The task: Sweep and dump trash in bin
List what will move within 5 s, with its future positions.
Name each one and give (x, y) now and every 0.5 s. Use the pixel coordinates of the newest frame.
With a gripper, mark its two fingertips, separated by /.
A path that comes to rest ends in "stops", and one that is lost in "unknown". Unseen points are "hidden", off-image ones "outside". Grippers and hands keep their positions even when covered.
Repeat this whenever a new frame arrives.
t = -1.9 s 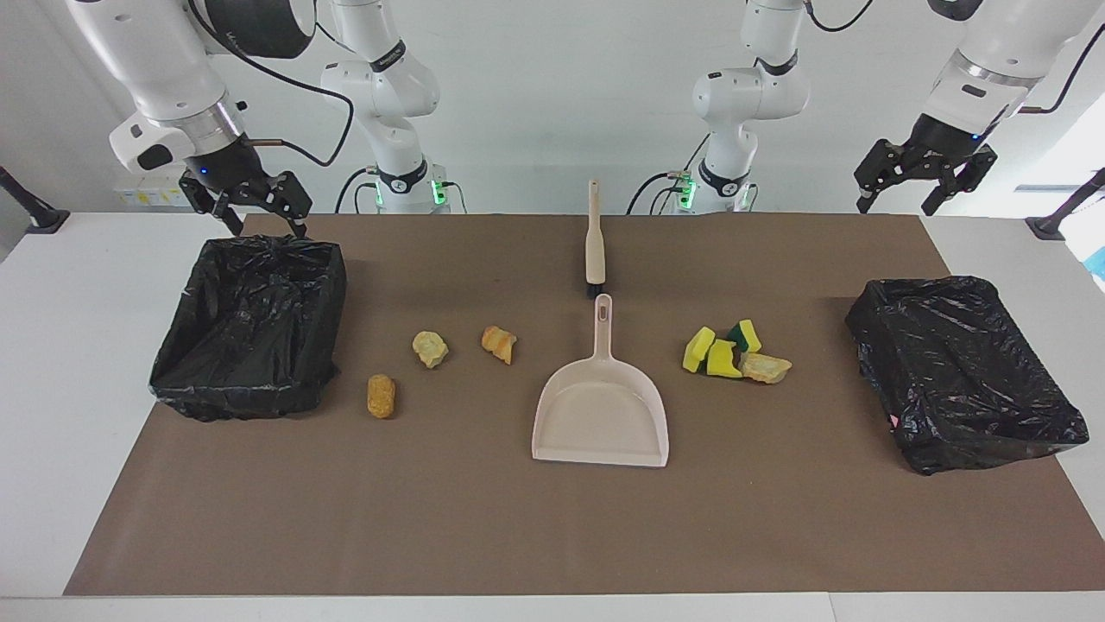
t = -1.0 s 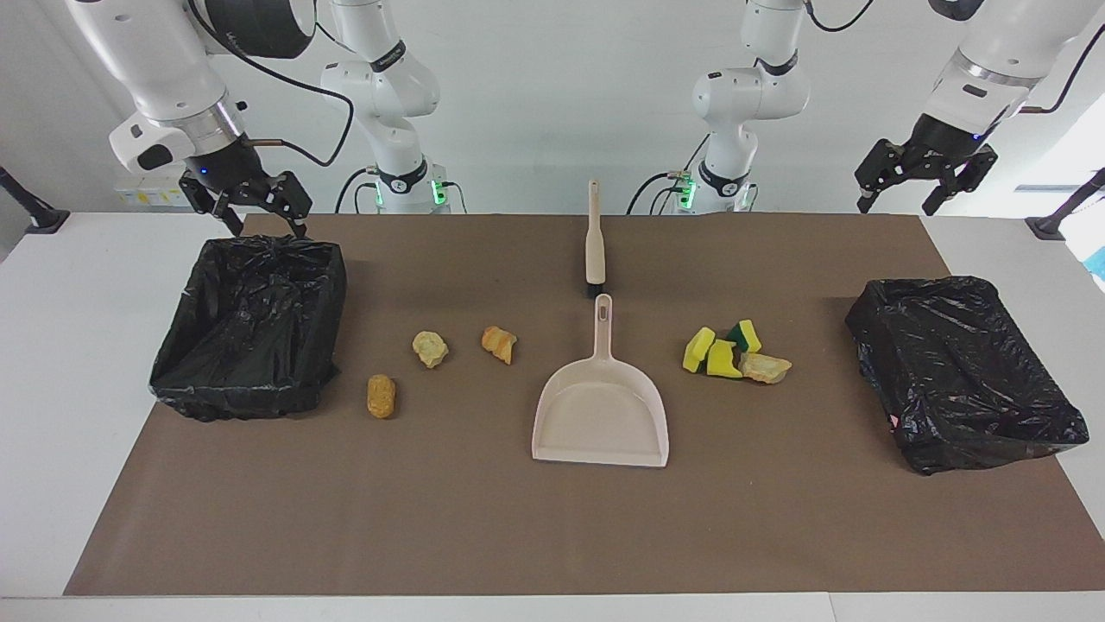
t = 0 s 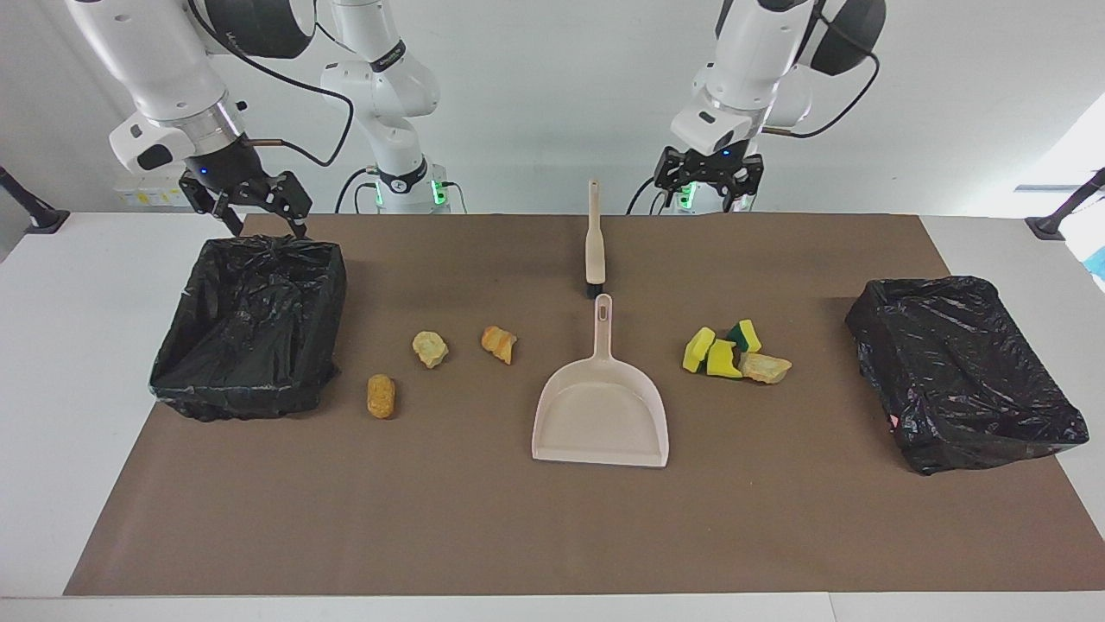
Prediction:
beige hand brush: (594, 244) (594, 244) (594, 244) (594, 244) (594, 244) (594, 245) (603, 239) (669, 226) (772, 253) (824, 299) (832, 323)
robot's left gripper: (667, 205)/(720, 209) (587, 206)/(631, 213) (577, 204)/(617, 209) (579, 211)/(618, 214) (576, 208)/(614, 211) (584, 212)/(606, 214) (594, 204)/(605, 204) (660, 163)/(672, 164) (770, 196)/(783, 197) (812, 244)/(826, 245) (825, 275)/(839, 277)
robot's right gripper: (241, 231)/(300, 234) (241, 231)/(300, 234) (241, 231)/(300, 234) (241, 231)/(300, 234) (241, 231)/(299, 234) (243, 230)/(301, 233) (277, 256)/(336, 256) (408, 316)/(462, 320) (511, 323)/(562, 329) (563, 331)/(608, 331) (584, 336)/(620, 334)

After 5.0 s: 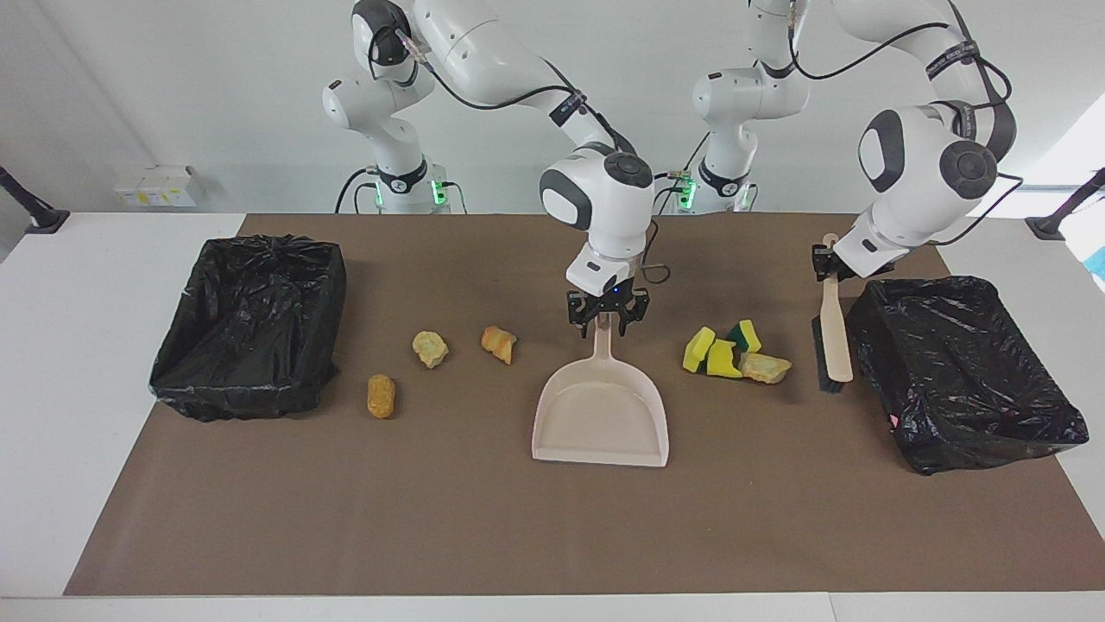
beige hand brush: (832, 325) (796, 332) (758, 331) (778, 325) (774, 327) (734, 325) (672, 322) (654, 312) (698, 290) (698, 266) (651, 268)
pale pink dustpan: (601, 404) (600, 409) (585, 412) (563, 396) (554, 375) (561, 366) (589, 368) (610, 368) (580, 373) (523, 368) (415, 355)
yellow-green sponge piece: (697, 349) (692, 347) (672, 348) (660, 349) (660, 349) (655, 349) (606, 367) (585, 371) (556, 373) (498, 364) (383, 352)
yellow-green sponge piece: (722, 359) (712, 359) (691, 360) (680, 361) (680, 361) (675, 361) (630, 374) (611, 378) (580, 382) (522, 376) (410, 364)
yellow-green sponge piece: (742, 337) (737, 338) (715, 337) (701, 335) (701, 335) (696, 335) (641, 345) (624, 347) (600, 347) (547, 340) (438, 325)
long pastry piece: (765, 368) (751, 368) (726, 365) (713, 363) (713, 363) (707, 361) (654, 366) (635, 369) (609, 373) (555, 369) (446, 356)
robot's left gripper: (822, 278)/(835, 280) (794, 296)/(806, 298) (748, 286)/(761, 288) (757, 277)/(769, 278) (757, 284)/(768, 282) (714, 287)/(726, 286) (653, 282)/(664, 281) (634, 272)/(645, 272) (690, 237)/(702, 236) (682, 216)/(695, 216) (619, 228)/(631, 227)
robot's right gripper: (585, 336)/(620, 334) (589, 342)/(606, 341) (555, 341)/(572, 338) (498, 352)/(510, 342) (484, 360)/(485, 345) (495, 367)/(494, 353) (521, 375)/(519, 362) (543, 374)/(542, 362) (529, 375)/(530, 362) (450, 353)/(455, 338) (318, 345)/(326, 330)

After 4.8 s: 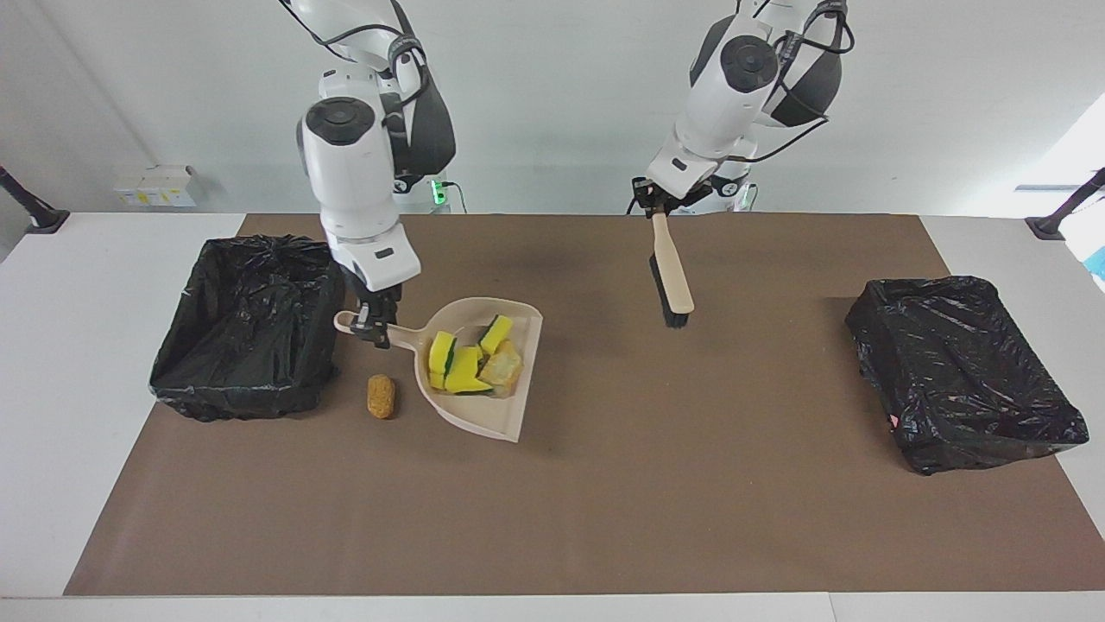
beige hand brush: (668, 263) (632, 274) (611, 282) (610, 285) (608, 284) (608, 282) (608, 282) (608, 282) (608, 282) (608, 282) hidden
pale pink dustpan: (471, 363) (354, 346) (249, 319) (199, 294) (186, 284) (158, 258) (257, 284) (374, 340) (460, 396) (530, 433) (578, 436)
yellow-green sponge piece: (440, 359) (322, 344) (217, 319) (183, 302) (218, 316) (226, 328) stops
yellow-green sponge piece: (466, 371) (350, 356) (247, 331) (212, 314) (240, 330) (247, 340) stops
yellow-green sponge piece: (494, 333) (378, 316) (276, 291) (240, 278) (275, 296) (299, 306) hidden (299, 306) stops
long pastry piece: (501, 365) (387, 347) (286, 321) (249, 309) (278, 332) (288, 342) stops
robot's left gripper: (649, 215)/(662, 215) (598, 239)/(610, 239) (597, 245)/(608, 245) (595, 249)/(606, 249) (589, 250)/(611, 250) (613, 251)/(655, 249) (705, 265)/(749, 266) (776, 253)/(824, 258) (810, 226)/(866, 233) (821, 230)/(879, 236) (821, 228)/(878, 236)
robot's right gripper: (381, 346)/(388, 331) (260, 339)/(269, 324) (153, 312)/(162, 297) (84, 272)/(90, 256) (98, 267)/(103, 250) (47, 212)/(55, 196) (153, 256)/(160, 242) (298, 301)/(310, 289) (395, 337)/(411, 329) (491, 357)/(509, 353) (569, 381)/(586, 378)

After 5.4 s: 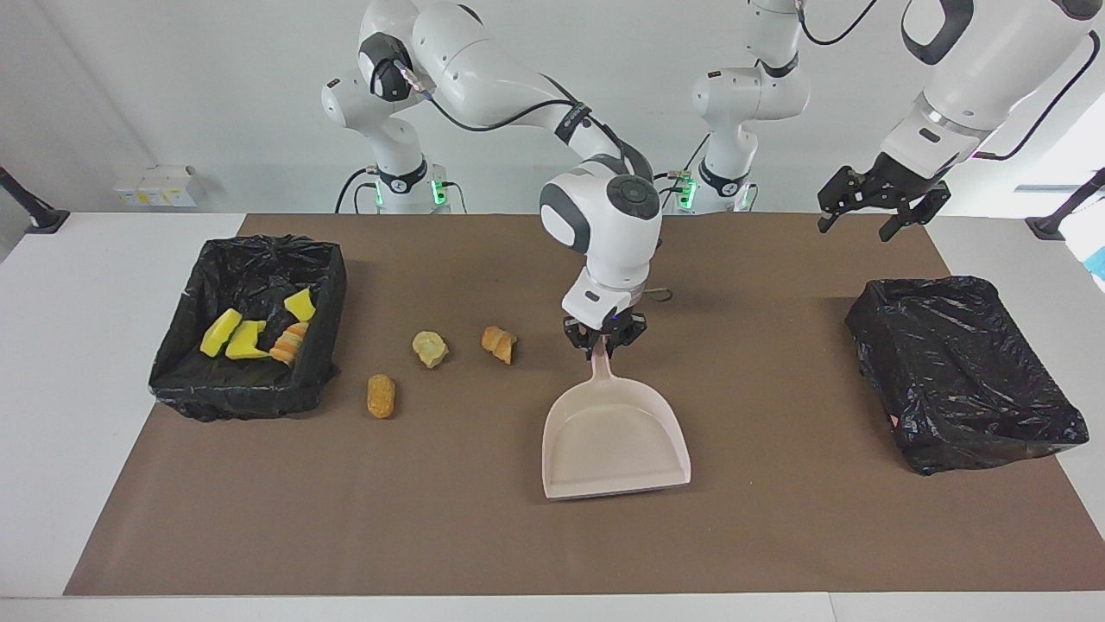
pale pink dustpan: (613, 430) (620, 425) (620, 428) (620, 428) (620, 428) (620, 428) (620, 428) (620, 429) (632, 433) (692, 427) (742, 380)
robot's left gripper: (826, 228)/(883, 236) (827, 228)/(885, 235) (828, 229)/(885, 237) (821, 263)/(879, 267) (752, 325)/(805, 322) (642, 369)/(694, 367) (598, 362)/(647, 363) (595, 351)/(637, 352) (620, 355)/(637, 356) (713, 340)/(732, 345) (798, 305)/(814, 317)
robot's right gripper: (590, 357)/(607, 356) (601, 353)/(618, 353) (602, 356)/(622, 356) (585, 325)/(635, 326) (576, 271)/(624, 271) (567, 231)/(610, 231) (569, 231)/(606, 231) (577, 241)/(610, 239) (585, 241)/(609, 240) stops

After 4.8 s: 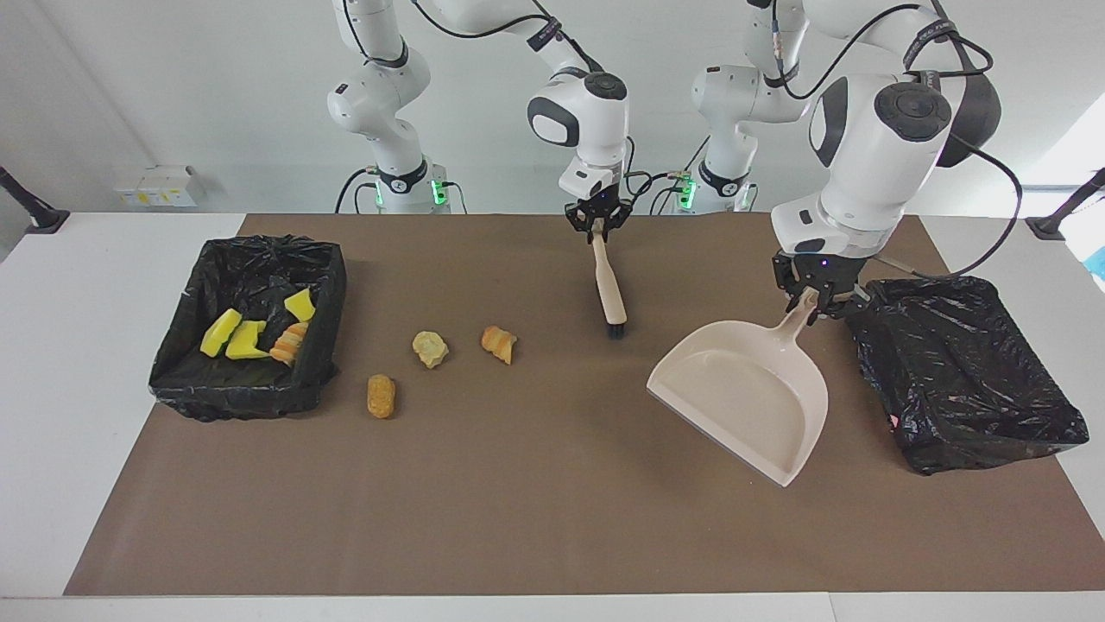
beige hand brush: (608, 282) (582, 290) (479, 311) (381, 358) (369, 366) (426, 352) (490, 342) (549, 329) (589, 320) (567, 318) (464, 318)
pale pink dustpan: (748, 390) (732, 358) (724, 339) (690, 342) (679, 340) (674, 330) (649, 323) (637, 320) stops
golden-brown nugget: (380, 396) (380, 396) (380, 396) (380, 396) (392, 387) (446, 377) (510, 364) (569, 351) (608, 348) (621, 355) (622, 356)
pale yellow pastry chunk: (430, 349) (430, 349) (430, 349) (430, 349) (430, 349) (436, 345) (454, 337) (463, 333) stops
orange croissant piece: (499, 344) (499, 344) (499, 344) (499, 344) (499, 344) (504, 343) (525, 338) (555, 328) (573, 325) stops
robot's left gripper: (793, 311)/(810, 321) (800, 297)/(813, 310) (792, 285)/(804, 297) (753, 292)/(763, 304) (740, 292)/(750, 304) (732, 281)/(741, 292) (709, 282)/(715, 294) stops
robot's right gripper: (590, 242)/(605, 241) (573, 246)/(585, 246) (487, 256)/(500, 259) (389, 298)/(402, 301) (366, 314)/(380, 315) (428, 302)/(441, 303) (483, 293)/(495, 292) (545, 278)/(557, 275) (584, 265)/(596, 262) (567, 262)/(579, 259) (457, 266)/(470, 266)

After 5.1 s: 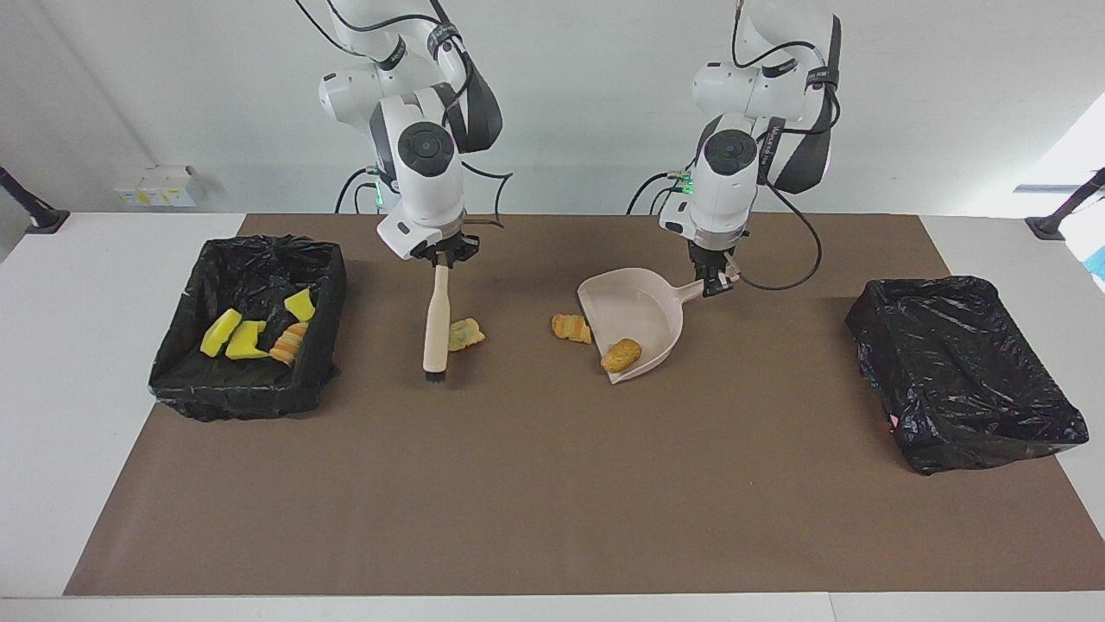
beige hand brush: (437, 318) (432, 309) (496, 312) (562, 317) (601, 324) (555, 315) (559, 303) (589, 277) (598, 264) stops
pale pink dustpan: (637, 320) (635, 320) (635, 320) (635, 320) (633, 320) (647, 325) (710, 323) (827, 319) (960, 300) (1017, 280) (1036, 278)
golden-brown nugget: (622, 356) (618, 354) (618, 354) (620, 355) (634, 359) (657, 368) (735, 368) (869, 362) (1011, 340) (1064, 321) (1083, 321)
pale yellow pastry chunk: (463, 333) (463, 333) (519, 329) (580, 329) (624, 335) (635, 346) (704, 349) (830, 349) (965, 335) (975, 355) (948, 378)
orange croissant piece: (572, 328) (572, 328) (582, 326) (603, 324) (645, 329) (662, 333) (723, 329) (840, 323) (968, 305) (1023, 291) (1036, 294)
robot's left gripper: (701, 284)/(708, 295) (699, 285)/(706, 296) (699, 284)/(705, 296) (698, 284)/(704, 296) (694, 283)/(701, 295) (704, 282)/(714, 293) (761, 265)/(774, 275) (854, 263)/(870, 271) (991, 226)/(1010, 232) (1076, 199)/(1097, 205) outside
robot's right gripper: (437, 264)/(450, 265) (430, 260)/(442, 261) (486, 265)/(498, 265) (559, 271)/(571, 271) (603, 273)/(615, 272) (548, 258)/(561, 258) (552, 252)/(565, 252) (589, 222)/(601, 222) (591, 221)/(602, 221) (589, 218)/(600, 218) (572, 212)/(611, 212)

